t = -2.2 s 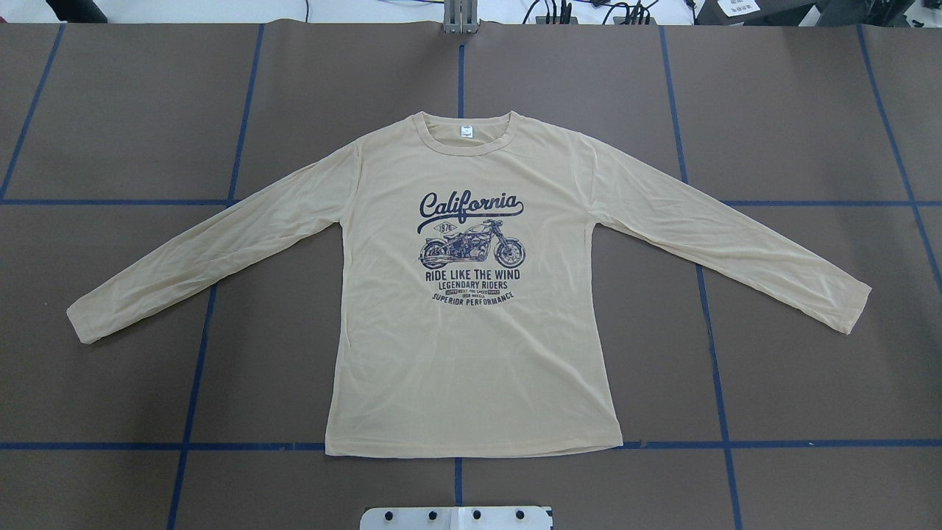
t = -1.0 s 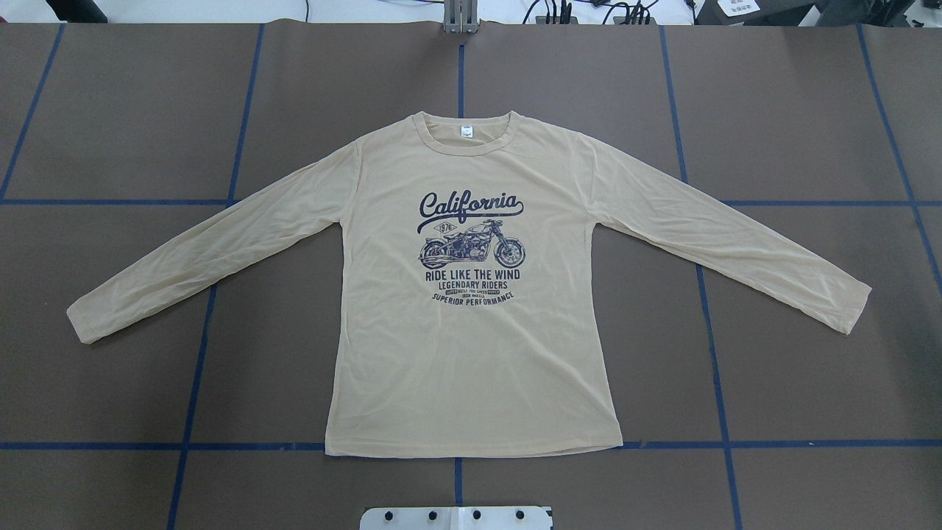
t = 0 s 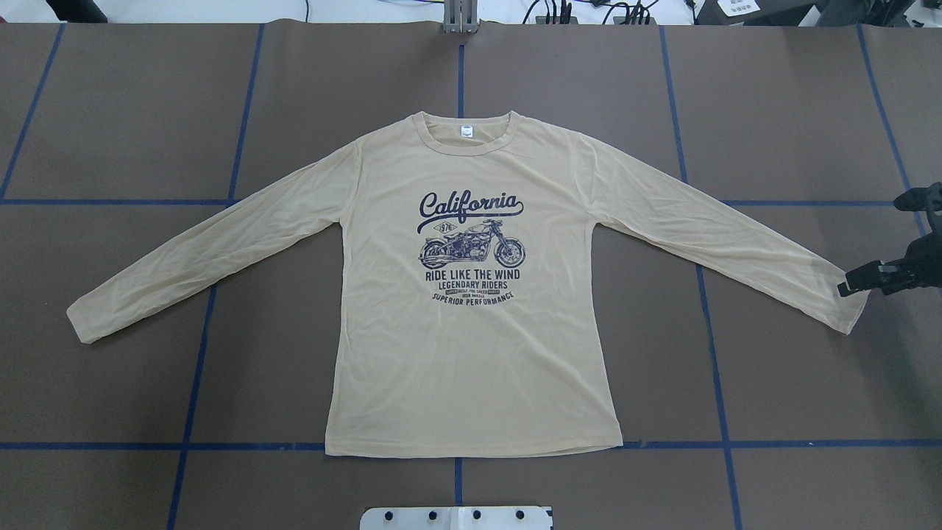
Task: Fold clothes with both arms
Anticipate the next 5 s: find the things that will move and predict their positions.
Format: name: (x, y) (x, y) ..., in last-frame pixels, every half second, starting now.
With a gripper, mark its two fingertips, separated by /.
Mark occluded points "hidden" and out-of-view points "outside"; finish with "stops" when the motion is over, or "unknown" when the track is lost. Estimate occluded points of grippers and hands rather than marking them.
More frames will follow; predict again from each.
beige long-sleeve shirt: (469, 278) (469, 278) (469, 278) (469, 278) (460, 276) (444, 277) (438, 279) stops
robot's left gripper: outside outside outside outside outside outside outside outside (12, 258)/(56, 265) (33, 286)/(71, 293) (55, 297)/(74, 301)
robot's right gripper: (842, 291)/(883, 290) (851, 292)/(871, 291) (857, 292)/(861, 292) (846, 278)/(847, 278) (723, 224)/(724, 224) (508, 154)/(509, 155) (368, 142)/(369, 142) (313, 141)/(330, 147) (281, 110)/(338, 137) (367, 98)/(421, 128) (393, 97)/(447, 127)

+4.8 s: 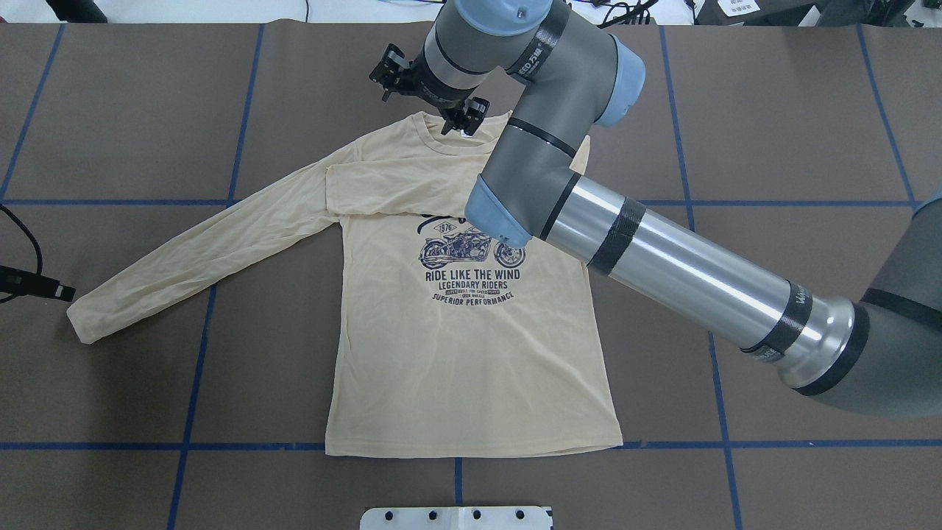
beige long-sleeve shirt: (436, 283) (436, 283) (436, 283) (436, 283) (437, 283) (439, 283) (455, 281) (465, 283) stops
robot's left gripper: (43, 290)/(73, 296) (60, 304)/(79, 307) (65, 306)/(83, 309) (68, 306)/(84, 310) (79, 308)/(81, 308) (141, 284)/(141, 284) (311, 173)/(311, 173) (469, 98)/(470, 98) (563, 113)/(563, 113) (584, 136)/(585, 135) (565, 134)/(604, 110)
robot's right gripper: (389, 97)/(443, 128) (397, 98)/(450, 129) (401, 102)/(454, 132) (404, 103)/(456, 133) (407, 105)/(459, 135) (510, 115)/(560, 144) (691, 113)/(740, 135) (814, 132)/(863, 144) (838, 143)/(887, 152) (837, 142)/(887, 151) (820, 137)/(870, 150)

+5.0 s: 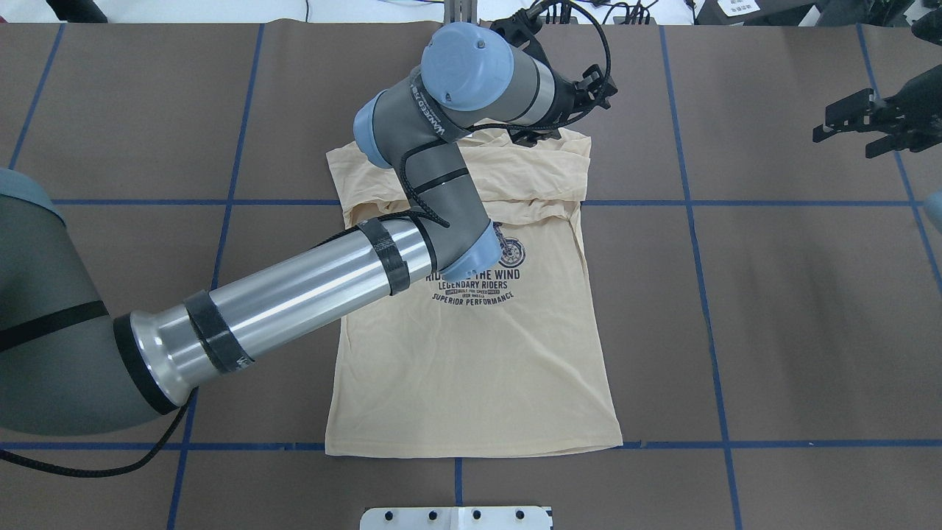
robot's left gripper: (560, 132)/(602, 107) (469, 140)/(514, 119) (330, 139)/(374, 131) (272, 149)/(313, 146) (261, 156)/(302, 153) (262, 157)/(303, 154) (263, 156)/(305, 154) (264, 157)/(306, 154) (285, 198)/(327, 186) (294, 337)/(336, 320) (315, 417)/(347, 403)
robot's right gripper: (814, 138)/(863, 152) (706, 179)/(755, 205) (602, 296)/(648, 329) (578, 389)/(623, 424) (584, 413)/(625, 448) (591, 416)/(625, 446) (603, 420)/(628, 441) (613, 430)/(615, 431) (613, 437)/(614, 438) stops

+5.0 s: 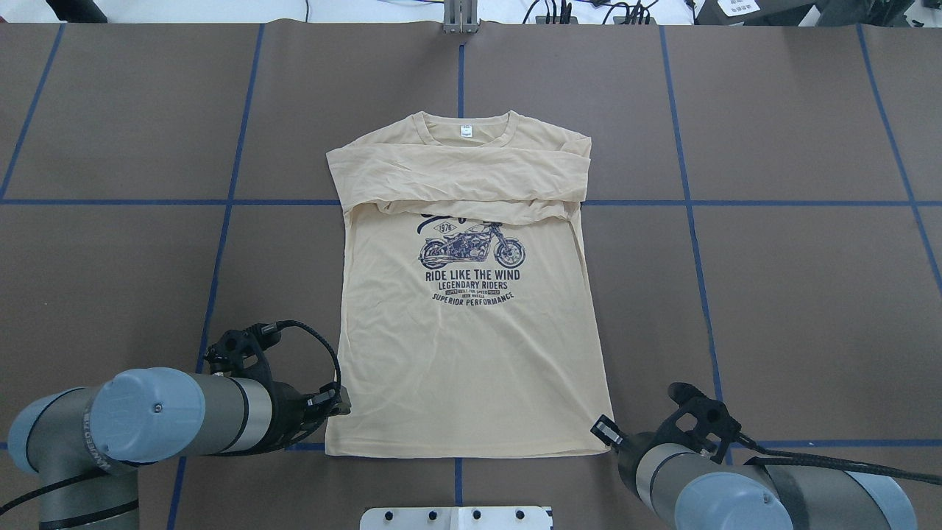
beige long-sleeve shirt: (467, 290) (467, 290) (467, 294) (468, 298) (468, 299) (465, 264) (464, 239) (464, 215) (462, 207) stops
robot's left gripper: (315, 421)/(347, 406) (318, 451)/(346, 438) (322, 451)/(343, 442) (334, 446)/(335, 446) (330, 457)/(331, 457) (325, 356)/(325, 355) (324, 224)/(325, 224) (318, 168)/(318, 168) (330, 146)/(331, 145) (338, 137)/(338, 137) (342, 142)/(342, 142)
robot's right gripper: (613, 438)/(614, 439) (613, 438)/(614, 439) (613, 439)/(614, 439) (612, 439)/(613, 439) (626, 433)/(627, 434) (616, 361)/(617, 362) (606, 234)/(607, 234) (607, 156)/(608, 157) (588, 129)/(589, 130) (586, 135)/(587, 136) (582, 139)/(582, 139)

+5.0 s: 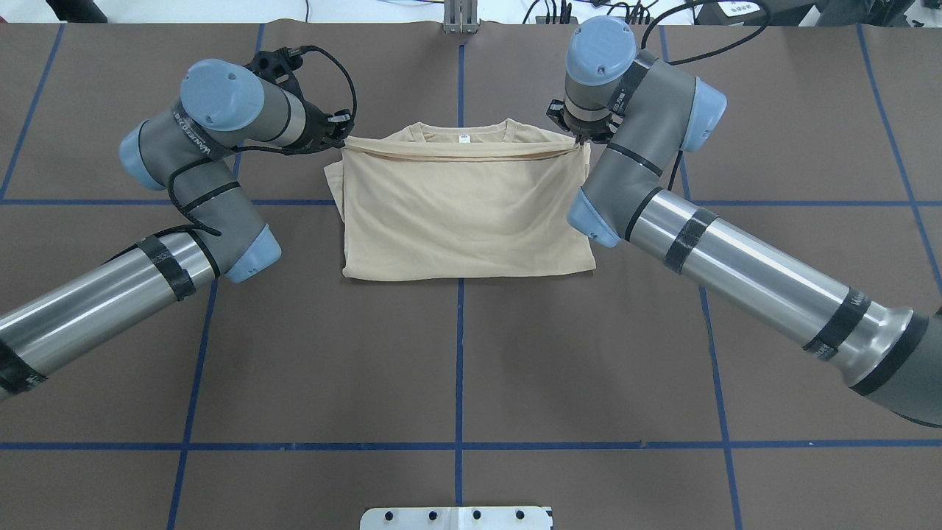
beige long-sleeve shirt: (462, 203) (462, 203) (462, 203) (462, 203) (462, 203) (462, 203) (483, 231) (513, 293) (536, 359) stops
robot's left gripper: (341, 143)/(341, 143) (327, 148)/(344, 141) (309, 145)/(330, 136) (299, 144)/(320, 135) (292, 148)/(312, 139) (287, 151)/(308, 142) (291, 149)/(312, 140) (308, 157)/(328, 146) (328, 207)/(349, 191) (361, 307)/(384, 289) (385, 357)/(410, 341)
robot's right gripper: (581, 139)/(582, 139) (562, 125)/(586, 135) (561, 141)/(606, 168) (575, 218)/(614, 252) (575, 243)/(604, 275) (582, 255)/(590, 263) (599, 282)/(600, 283) (605, 440)/(606, 441) outside (583, 369)/(638, 407) (597, 262)/(651, 298)

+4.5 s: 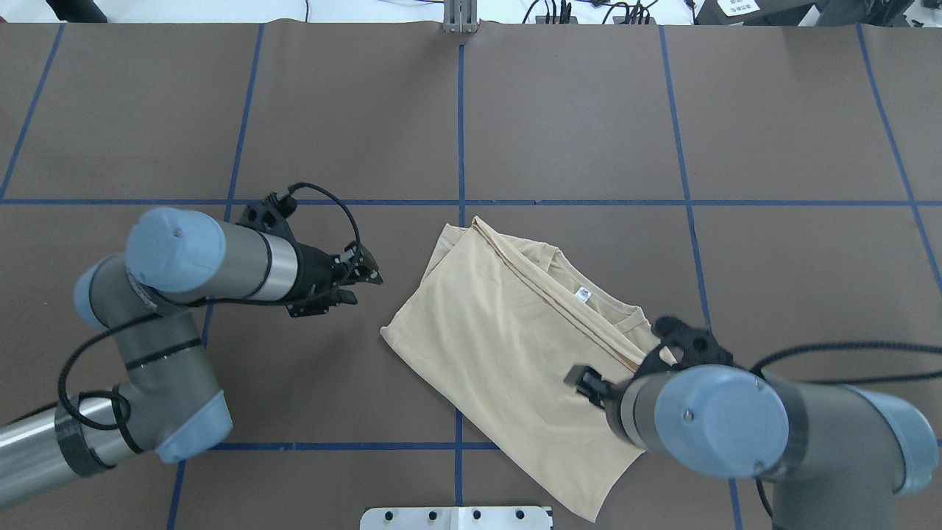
beige long-sleeve shirt: (536, 359) (536, 359) (536, 359) (536, 359) (530, 351) (499, 323) (447, 282) (439, 275) stops
robot's left gripper: (359, 304)/(383, 286) (385, 357)/(410, 341) (384, 349)/(406, 335) (383, 342)/(403, 329) (393, 327)/(394, 327) (377, 220)/(377, 219) (351, 138)/(366, 131) (315, 142)/(335, 133) stops
robot's right gripper: (583, 375)/(638, 414) (596, 263)/(651, 298) (600, 258)/(654, 293) (601, 259)/(655, 293) (602, 259)/(656, 293) (602, 261)/(657, 295) (575, 281)/(629, 315) (518, 332)/(562, 376) (496, 341)/(532, 388) (491, 353)/(525, 399) (494, 366)/(528, 409)

